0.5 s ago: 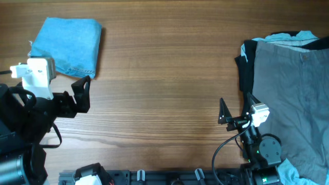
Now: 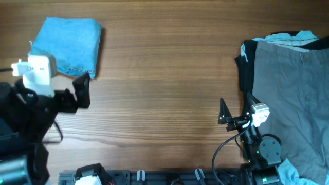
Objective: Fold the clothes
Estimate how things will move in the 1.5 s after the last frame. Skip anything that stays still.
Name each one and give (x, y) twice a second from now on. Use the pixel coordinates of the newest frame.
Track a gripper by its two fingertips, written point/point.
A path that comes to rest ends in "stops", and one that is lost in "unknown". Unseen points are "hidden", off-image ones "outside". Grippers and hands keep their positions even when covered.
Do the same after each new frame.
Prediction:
robot's left gripper: (51, 68)/(88, 71) (84, 87)/(114, 95) (94, 96)/(121, 102) (94, 96)/(121, 102)

